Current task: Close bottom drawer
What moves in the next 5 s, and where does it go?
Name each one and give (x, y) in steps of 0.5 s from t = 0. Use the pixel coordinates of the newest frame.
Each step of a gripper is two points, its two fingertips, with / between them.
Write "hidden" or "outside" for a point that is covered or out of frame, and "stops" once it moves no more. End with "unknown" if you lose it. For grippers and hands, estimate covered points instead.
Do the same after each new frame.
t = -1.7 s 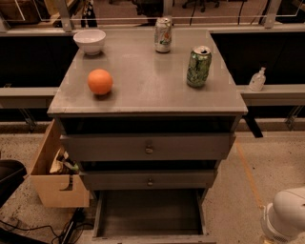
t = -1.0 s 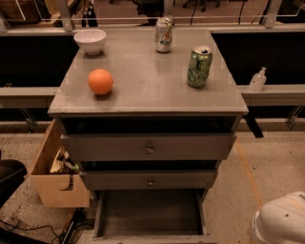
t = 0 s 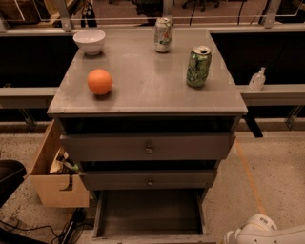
grey wooden drawer with knob: (150, 216) (150, 216) (150, 216) (150, 216) (150, 216) (150, 216) (150, 216) (150, 212) (150, 211) (150, 208) (150, 205)
robot gripper with yellow fingers: outside outside outside outside outside outside outside (178, 242)/(176, 240) (178, 242)/(176, 240) (177, 238)/(175, 235) (176, 234)/(174, 230)

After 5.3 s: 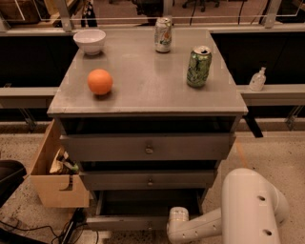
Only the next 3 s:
grey wooden drawer with knob: (150, 203) (150, 198) (150, 196) (150, 195) (150, 192) (150, 191) (150, 188)
robot gripper with yellow fingers: (175, 231)/(173, 227) (172, 224)/(171, 220) (171, 221)/(169, 217) (170, 219)/(168, 215) (170, 215)/(168, 211) (170, 215)/(168, 211) (171, 210)/(169, 206)

